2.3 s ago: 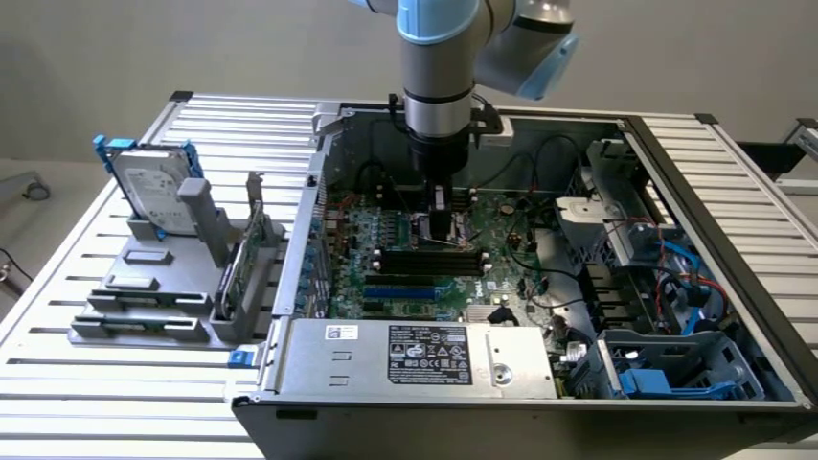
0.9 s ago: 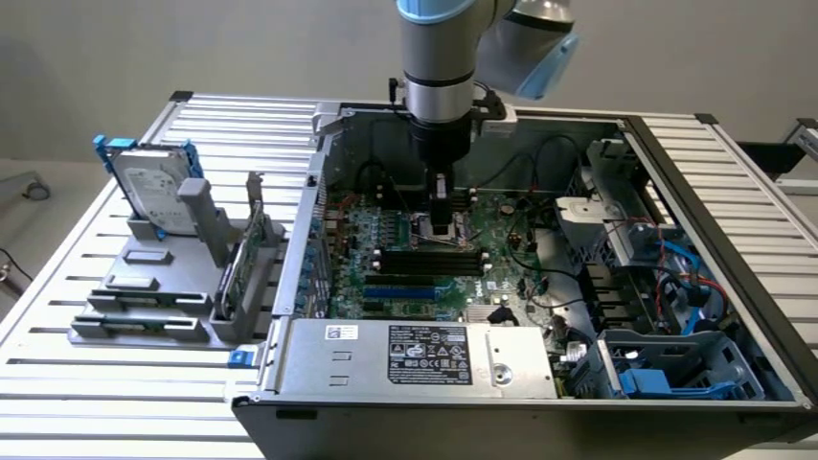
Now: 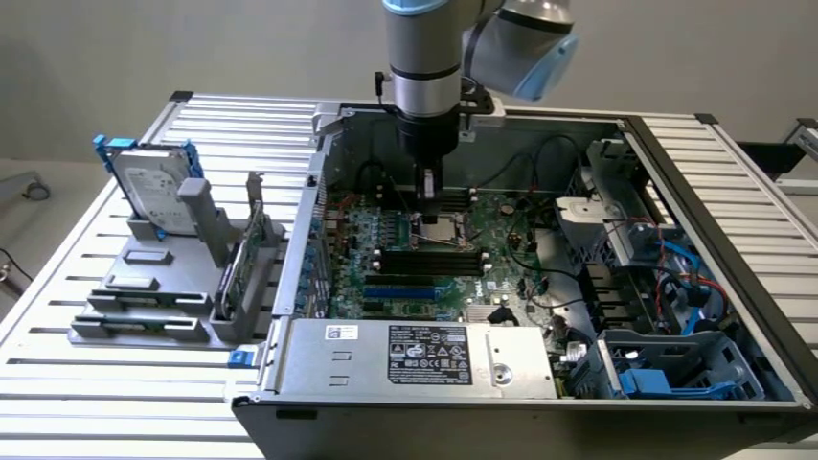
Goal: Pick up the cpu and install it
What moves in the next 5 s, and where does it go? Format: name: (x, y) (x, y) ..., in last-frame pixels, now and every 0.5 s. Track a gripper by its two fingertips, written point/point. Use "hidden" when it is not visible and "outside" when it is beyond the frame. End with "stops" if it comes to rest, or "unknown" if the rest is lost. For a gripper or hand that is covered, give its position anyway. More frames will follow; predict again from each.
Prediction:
gripper: (429, 223)/(428, 212) (416, 216)/(416, 215) (410, 215)/(410, 215) (409, 215)/(409, 215) (409, 215)/(409, 215) (409, 215)/(409, 215) (409, 215)/(409, 215) (410, 212)/(410, 212) (425, 206)/(425, 206) (442, 204)/(442, 203) (458, 202)/(458, 202)

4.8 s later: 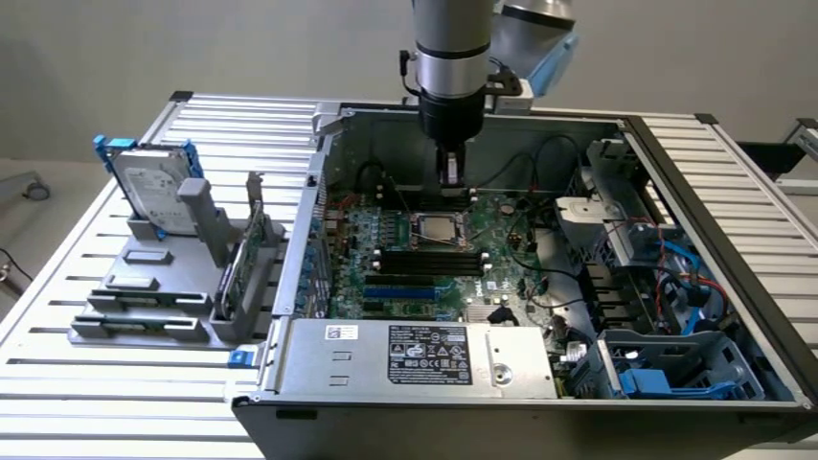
gripper: (451, 203)/(451, 203) (468, 201)/(468, 201) (486, 196)/(486, 195) (503, 193)/(503, 193) (517, 194)/(517, 193) (518, 198)/(518, 198) (516, 203)/(516, 203) (515, 208)/(515, 207) (511, 208)/(511, 208) (509, 206)/(509, 206) (505, 204)/(505, 204)

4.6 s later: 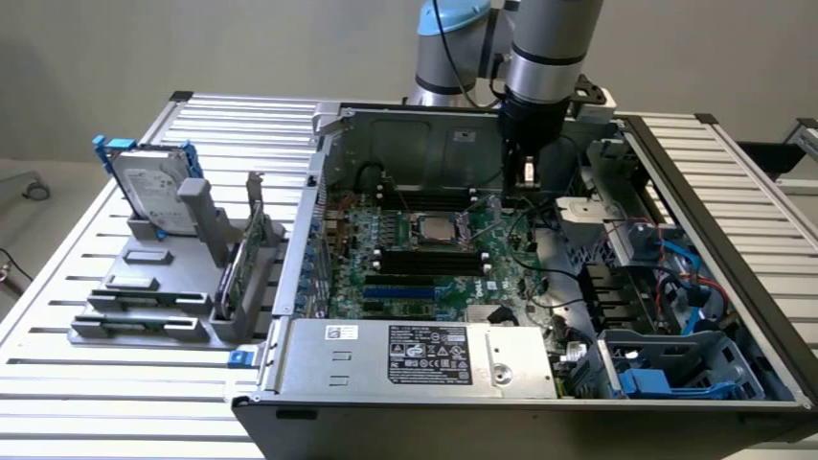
metal CPU socket locking lever: (484, 229) (482, 227) (478, 226) (472, 223) (467, 222) (462, 221) (457, 221) (454, 222) (450, 223) (446, 225) (442, 228)
gripper: (508, 205)/(508, 205) (504, 204)/(504, 204) (496, 204)/(496, 203) (485, 203)/(485, 203) (475, 202)/(475, 202) (465, 201)/(465, 201) (455, 201)/(455, 201) (446, 202)/(446, 202) (437, 203)/(437, 203) (429, 207)/(429, 207) (423, 214)/(423, 213)

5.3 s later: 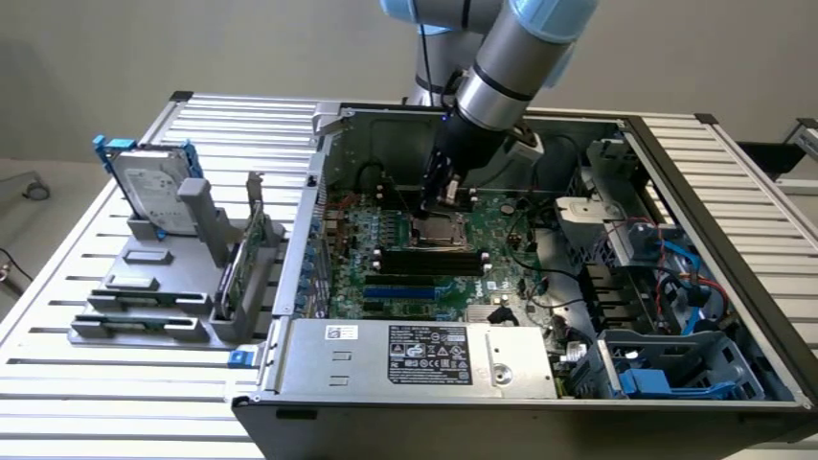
gripper: (421, 217)/(421, 217) (418, 221)/(418, 221) (417, 224)/(417, 223) (415, 224)/(415, 224) (414, 226)/(414, 225) (414, 226)/(414, 226) (413, 225)/(413, 225) (412, 224)/(412, 223) (409, 221)/(409, 220) (404, 217)/(405, 216) (399, 213)/(399, 212)

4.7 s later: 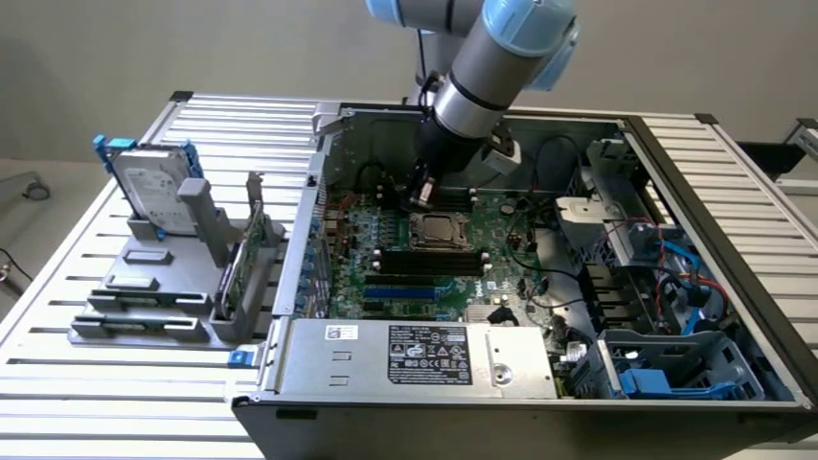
gripper: (402, 215)/(402, 215) (398, 212)/(398, 211) (393, 209)/(393, 209) (388, 205)/(388, 205) (382, 201)/(382, 200) (378, 196)/(378, 196) (376, 191)/(376, 191) stops

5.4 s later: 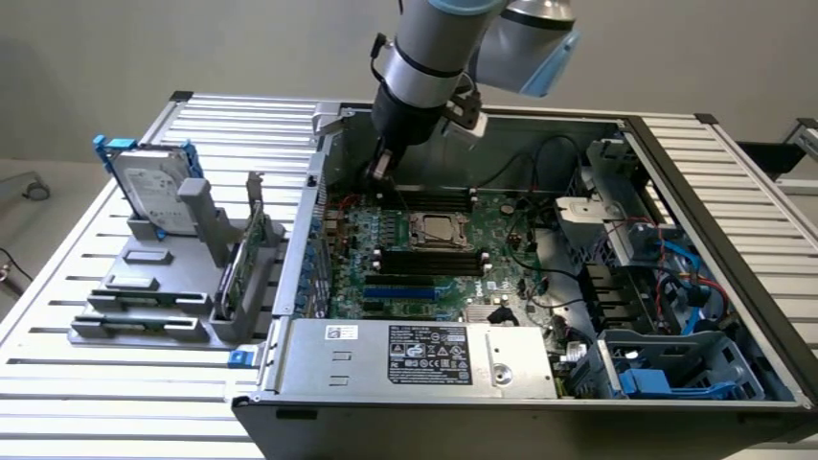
metal CPU socket locking lever: (401, 199) (401, 199) (401, 199) (402, 199) (402, 198) (403, 198) (406, 197) (409, 196) (413, 195) (418, 197) (423, 198)
gripper: (377, 188)/(377, 188) (379, 187)/(379, 187) (381, 186)/(381, 186) (384, 185)/(384, 185) (386, 185)/(387, 184) (388, 184)/(389, 184) (392, 184)/(393, 183) (398, 183)/(398, 183) (405, 183)/(405, 183) (412, 183)/(412, 183) (413, 185)/(413, 185)

